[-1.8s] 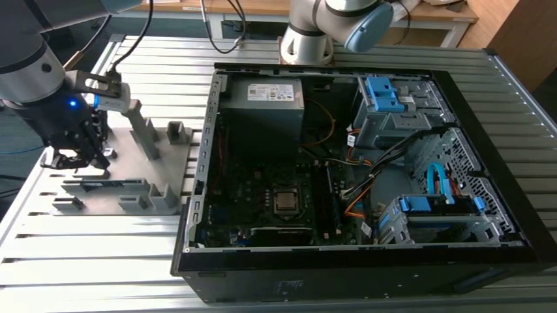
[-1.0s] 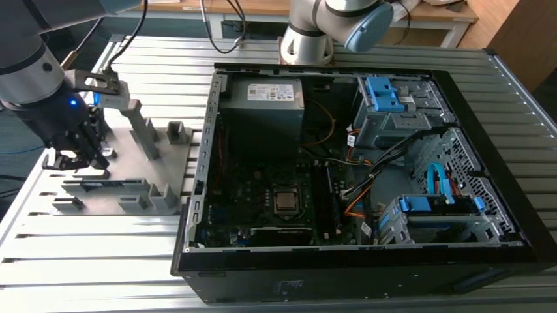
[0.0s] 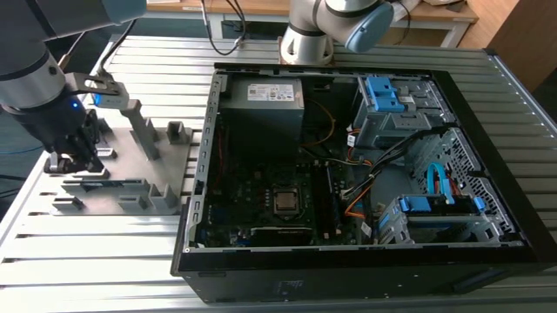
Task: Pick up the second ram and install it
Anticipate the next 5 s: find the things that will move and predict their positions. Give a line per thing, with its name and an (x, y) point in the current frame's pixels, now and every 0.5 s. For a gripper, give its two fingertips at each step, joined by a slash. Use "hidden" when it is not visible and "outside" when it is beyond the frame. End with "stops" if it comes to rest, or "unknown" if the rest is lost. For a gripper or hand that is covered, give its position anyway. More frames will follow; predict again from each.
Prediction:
gripper: (95, 169)/(95, 169) (98, 170)/(98, 171) (98, 171)/(98, 171) (99, 168)/(97, 173) (100, 165)/(95, 178) (101, 168)/(96, 181) (104, 172)/(100, 184) (108, 174)/(104, 187) (110, 177)/(105, 189) stops

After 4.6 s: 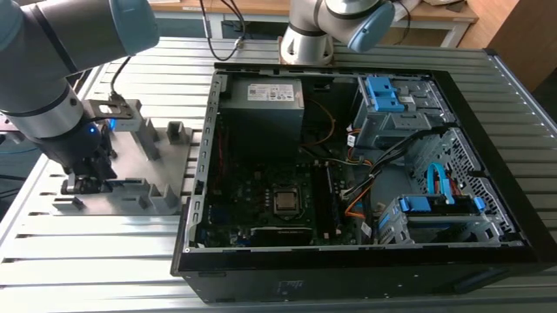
gripper: (109, 178)/(105, 190) (109, 180)/(106, 189) (107, 183)/(107, 185) (107, 184)/(107, 185) (107, 184)/(106, 186) (107, 183)/(106, 185) (105, 181)/(104, 183) (104, 180)/(103, 182) stops

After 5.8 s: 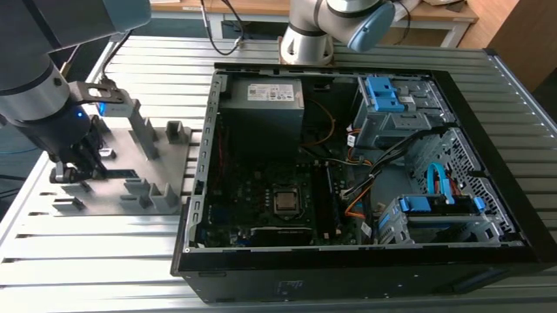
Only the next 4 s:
green RAM stick: (99, 175) (98, 173) (98, 171) (97, 170) (96, 168) (95, 167) (94, 166) stops
gripper: (99, 174)/(99, 176) (98, 173)/(98, 175) (97, 171)/(96, 173) (96, 170)/(95, 171) (95, 168)/(94, 170) (94, 167)/(93, 169) (93, 165)/(92, 167) stops

